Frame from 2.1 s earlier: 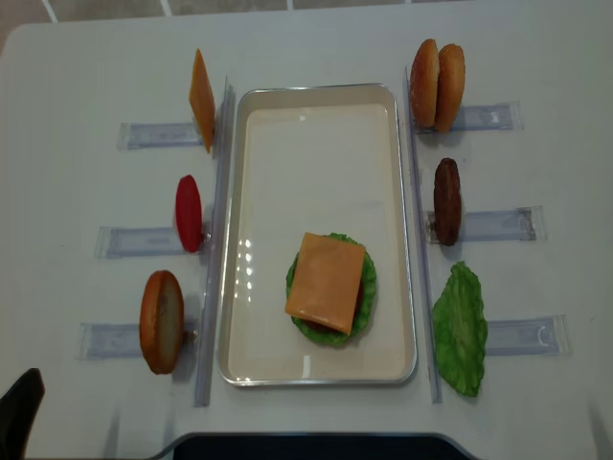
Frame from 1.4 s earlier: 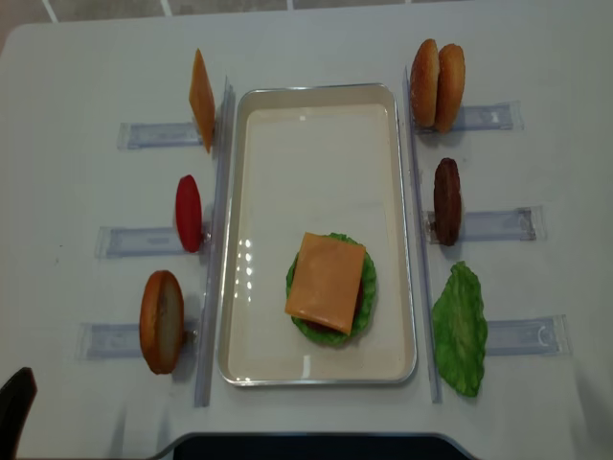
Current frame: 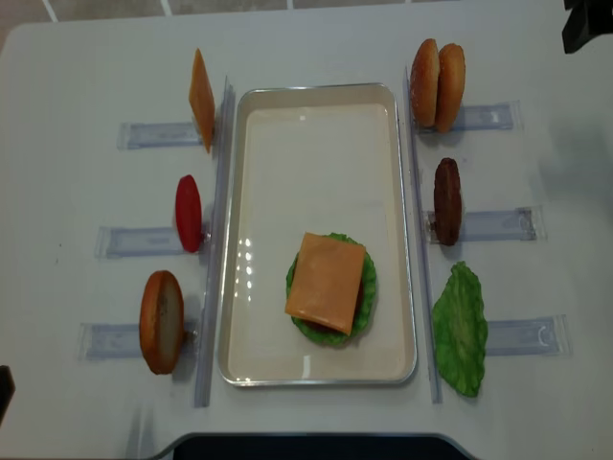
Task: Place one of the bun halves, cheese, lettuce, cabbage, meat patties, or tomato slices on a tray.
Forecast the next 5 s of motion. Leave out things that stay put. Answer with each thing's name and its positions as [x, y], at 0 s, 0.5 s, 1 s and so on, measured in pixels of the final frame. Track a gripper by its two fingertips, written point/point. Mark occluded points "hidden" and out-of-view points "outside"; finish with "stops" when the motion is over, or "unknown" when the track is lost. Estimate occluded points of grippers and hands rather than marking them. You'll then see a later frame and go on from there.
right gripper: [565, 52]/[573, 52] outside outside [445, 18]/[502, 19] [419, 31]/[475, 31] [407, 41]/[461, 42] [397, 52]/[447, 54] [397, 68]/[446, 68] [395, 76]/[444, 75] [416, 78]/[444, 75] [422, 74]/[445, 71]

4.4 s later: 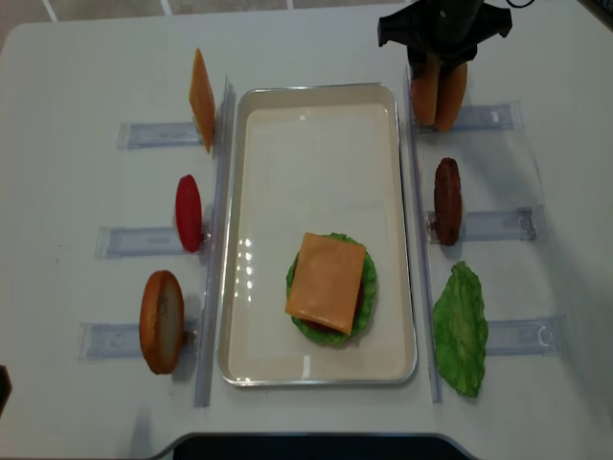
sesame bun top: [425, 82] [427, 83] [428, 42] [436, 15] [456, 17] [452, 87] [389, 167] [343, 224] [333, 238] [323, 252] [319, 259]
right gripper: [415, 78]/[443, 75] [421, 78]/[445, 75] [422, 33]/[444, 31] [429, 1]/[455, 1] [455, 0]/[480, 0] [450, 79]/[476, 82] [389, 163]/[415, 166] [345, 221]/[370, 225] [334, 233]/[359, 236] [324, 246]/[348, 248] [319, 252]/[343, 254]

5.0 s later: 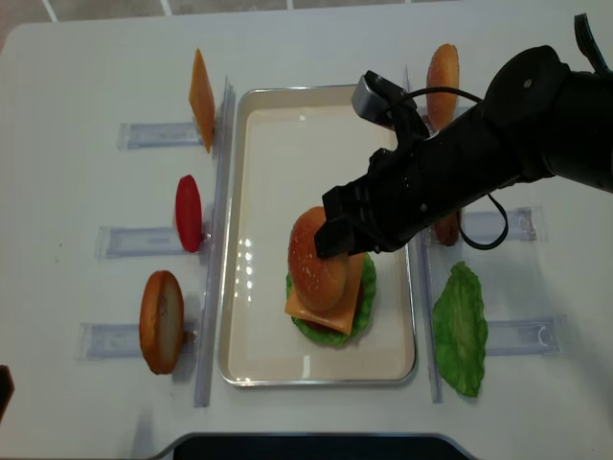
sesame bun top: [319, 259] [316, 265] [314, 265] [318, 267] [321, 268] [325, 269] [329, 271] stops
right gripper: [319, 252]/[343, 254] [316, 258]/[340, 259] [315, 256]/[339, 258] [313, 258]/[344, 261] [311, 260]/[349, 265] [308, 262]/[354, 268] [320, 259]/[364, 263] [323, 248]/[369, 249] [356, 202]/[406, 202] [436, 119]/[492, 120] [516, 35]/[578, 38]

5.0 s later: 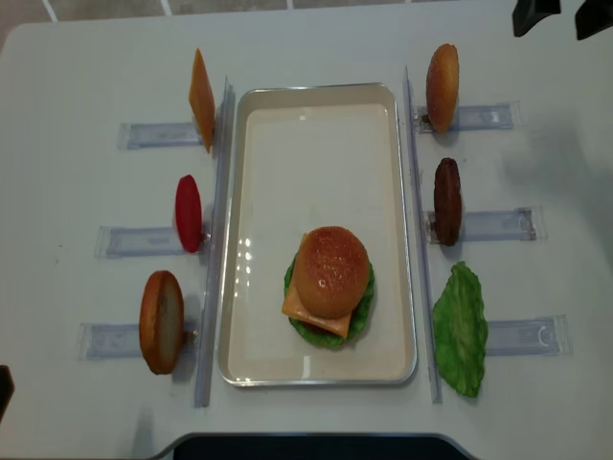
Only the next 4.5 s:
right gripper: [516, 35]/[578, 38] [573, 32]/[600, 35] [606, 30]/[611, 34] outside outside outside outside outside outside outside

